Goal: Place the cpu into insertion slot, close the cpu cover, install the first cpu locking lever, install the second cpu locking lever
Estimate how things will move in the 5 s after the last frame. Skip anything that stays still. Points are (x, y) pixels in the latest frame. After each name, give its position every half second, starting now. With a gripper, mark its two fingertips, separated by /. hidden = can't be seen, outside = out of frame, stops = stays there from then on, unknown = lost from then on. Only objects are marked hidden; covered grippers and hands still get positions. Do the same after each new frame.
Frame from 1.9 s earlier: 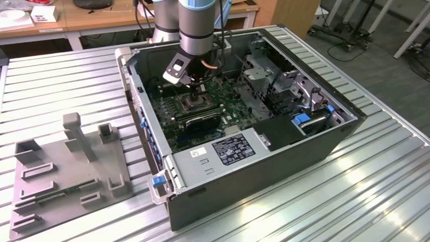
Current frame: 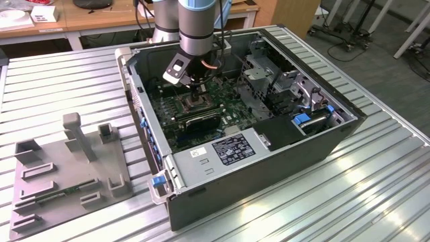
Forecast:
gripper: (196, 101)/(196, 101) (196, 100)/(196, 100) (196, 99)/(196, 98) (196, 97)/(196, 97) (196, 95)/(196, 95) (196, 94)/(196, 94) (196, 94)/(196, 94) (196, 94)/(196, 94) (196, 93)/(196, 93) stops

